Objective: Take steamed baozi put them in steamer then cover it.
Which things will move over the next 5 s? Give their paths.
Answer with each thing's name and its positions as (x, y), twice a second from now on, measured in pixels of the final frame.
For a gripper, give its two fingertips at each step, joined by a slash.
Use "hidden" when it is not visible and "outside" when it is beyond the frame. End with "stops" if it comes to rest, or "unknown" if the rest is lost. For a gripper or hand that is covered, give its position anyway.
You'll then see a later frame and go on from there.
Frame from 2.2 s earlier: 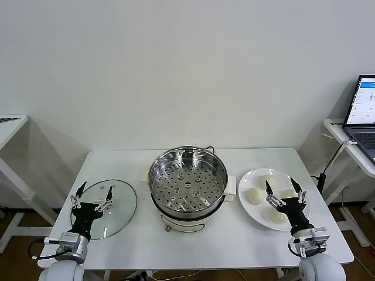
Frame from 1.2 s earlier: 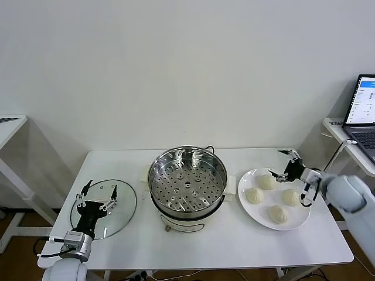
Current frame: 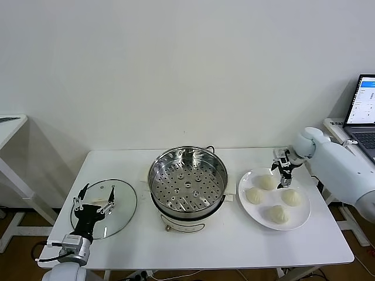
white baozi: (267, 182) (267, 182) (268, 176) (269, 169) (259, 157) (230, 139) (201, 152) (191, 163) (190, 166) stops
robot's left gripper: (87, 184)/(113, 189) (90, 185)/(116, 189) (90, 184)/(116, 188) (89, 184)/(115, 188) (84, 185)/(111, 190) (81, 187)/(108, 191) (75, 189)/(102, 193) stops
robot's right gripper: (275, 171)/(280, 189) (270, 175)/(275, 192) (270, 176)/(274, 191) (271, 172)/(276, 187) (259, 144)/(271, 158) (220, 135)/(239, 143) (192, 151)/(211, 155) (186, 163)/(203, 166) (184, 163)/(205, 168) (194, 149)/(214, 158) (245, 145)/(260, 163)

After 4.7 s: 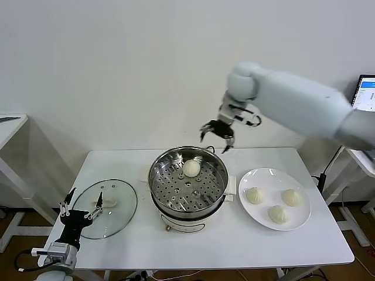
white baozi: (254, 196) (254, 196) (254, 196) (254, 196) (254, 196) (253, 196) (257, 191) (259, 173) (230, 165) (195, 171) (180, 176)
robot's left gripper: (73, 189)/(101, 193) (73, 189)/(101, 193) (74, 189)/(102, 193) (74, 190)/(102, 193) (73, 189)/(101, 193) (74, 189)/(102, 193) (75, 188)/(102, 192) (73, 186)/(101, 190) (69, 184)/(97, 189) (63, 184)/(92, 188) (60, 186)/(89, 189)
robot's right gripper: (212, 141)/(232, 154) (256, 156)/(268, 175) (261, 175)/(269, 194) (260, 185)/(266, 204) (257, 188)/(263, 206) (256, 189)/(261, 205) (258, 188)/(263, 203) (262, 165)/(267, 181) (233, 157)/(239, 175) (195, 164)/(201, 181) (177, 171)/(182, 187)

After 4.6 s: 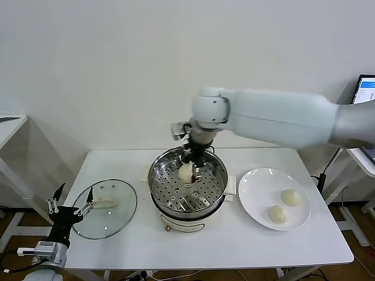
white baozi: (187, 173) (179, 177) (170, 181) stops
white baozi: (278, 214) (278, 214) (278, 214) (278, 214) (278, 214) (278, 214) (278, 214) (278, 214) (278, 209) (271, 180) (242, 154)
robot's left gripper: (62, 184)/(92, 188) (59, 186)/(89, 190) (62, 186)/(90, 190) (66, 186)/(94, 190) (71, 187)/(100, 191) (72, 189)/(100, 194) (74, 190)/(101, 194) (74, 190)/(101, 195) (74, 190)/(101, 195) (74, 189)/(102, 194) (70, 189)/(98, 193)
robot's right gripper: (190, 166)/(196, 183) (175, 171)/(180, 187) (176, 167)/(180, 187) (226, 156)/(233, 176) (273, 187)/(283, 208) (284, 198)/(294, 219) (281, 203)/(291, 223) (279, 208)/(287, 223) (279, 205)/(286, 219) (272, 173)/(281, 187) (238, 142)/(254, 154)

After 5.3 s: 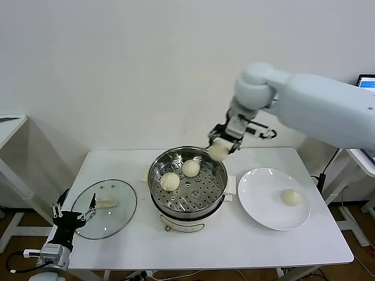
white baozi: (219, 151) (207, 169) (196, 187) (188, 198) (186, 200) stops
white baozi: (291, 197) (291, 197) (291, 197) (291, 197) (291, 197) (291, 197) (291, 197) (291, 197) (291, 197) (290, 197) (286, 190)
robot's right gripper: (214, 147)/(232, 155) (191, 173)/(211, 176) (185, 190)/(205, 193) (182, 197)/(202, 198) (178, 198)/(201, 200) (193, 177)/(217, 184) (255, 161)/(272, 179) (292, 174)/(303, 194) (297, 184)/(304, 203) (292, 188)/(298, 207) (292, 191)/(297, 207)

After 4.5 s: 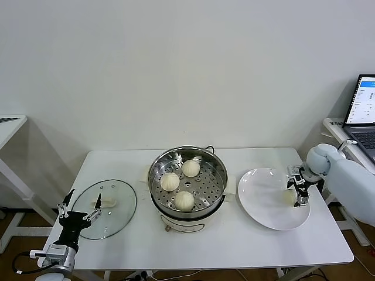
white baozi: (290, 197) (286, 190) (283, 183) (274, 174) (242, 166) (216, 172) (206, 179) (204, 183) stops
robot's left gripper: (72, 190)/(100, 194) (73, 190)/(100, 194) (73, 190)/(100, 194) (71, 188)/(99, 193) (69, 187)/(97, 191) (63, 189)/(92, 192) (61, 189)/(89, 192) (60, 189)/(88, 193) (60, 190)/(89, 193) (63, 188)/(91, 192) (63, 185)/(92, 188)
robot's right gripper: (292, 188)/(298, 207) (292, 191)/(297, 207) (292, 189)/(297, 205) (277, 167)/(282, 183) (247, 158)/(253, 176) (217, 164)/(224, 181) (209, 172)/(215, 188) (206, 176)/(212, 191) (206, 169)/(212, 188) (219, 146)/(222, 167) (236, 110)/(224, 130)

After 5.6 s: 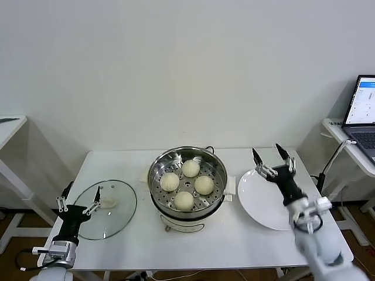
round glass lid: (104, 209) (104, 209) (104, 209) (104, 209) (104, 209) (104, 209) (102, 207) (88, 192) (96, 175) (145, 170) (177, 170)
robot's left gripper: (70, 182)/(99, 187) (74, 190)/(96, 201) (88, 200)/(99, 214) (96, 197)/(102, 210) (97, 189)/(103, 202) (100, 183)/(106, 195) (103, 187)/(105, 192) (91, 180)/(92, 182) (81, 150)/(83, 152) (139, 145)/(140, 147) (177, 145)/(178, 148)
robot's right gripper: (279, 141)/(256, 146) (293, 172)/(269, 170) (293, 181)/(270, 177) (292, 185)/(269, 181) (289, 189)/(266, 185) (288, 190)/(264, 187) (287, 191)/(264, 187) (288, 189)/(265, 185) (291, 189)/(268, 185) (296, 193)/(272, 189) (295, 196)/(272, 191)

